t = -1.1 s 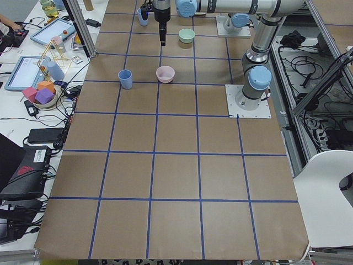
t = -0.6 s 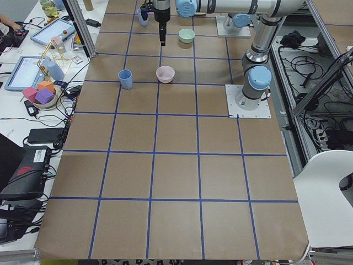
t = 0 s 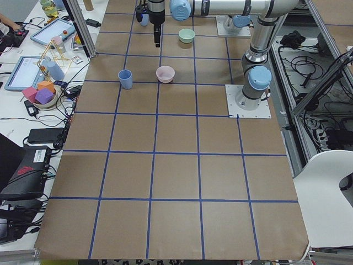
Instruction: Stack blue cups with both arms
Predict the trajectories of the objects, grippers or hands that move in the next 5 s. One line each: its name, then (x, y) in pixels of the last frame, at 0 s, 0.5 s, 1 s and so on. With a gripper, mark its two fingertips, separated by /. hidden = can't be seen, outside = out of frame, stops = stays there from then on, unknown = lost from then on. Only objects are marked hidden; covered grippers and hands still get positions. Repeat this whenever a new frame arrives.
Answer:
blue cup: (126, 79) (126, 79) (126, 79) (128, 74) (129, 68) (138, 57) (147, 51) (154, 51) (161, 50) stops
left gripper: (158, 47)/(158, 44) (141, 61)/(142, 57) (125, 74)/(126, 70) (127, 68)/(128, 65) (130, 62)/(130, 60) (138, 51)/(138, 49) (147, 46)/(147, 44) (154, 45)/(154, 44) (160, 45)/(160, 43) (159, 45)/(159, 42) (158, 44)/(158, 41)

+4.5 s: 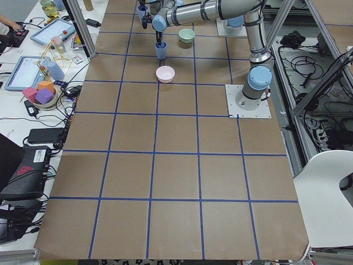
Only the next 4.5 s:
blue cup: (143, 14) (149, 18) (155, 22) (160, 27) (163, 33) (164, 39) (163, 42) stops
right gripper: (142, 8)/(142, 7) (149, 12)/(149, 11) (155, 17)/(155, 15) (160, 22)/(160, 20) (163, 28)/(163, 26) (164, 34)/(164, 32) (163, 31)/(163, 29) (163, 29)/(163, 26) outside outside

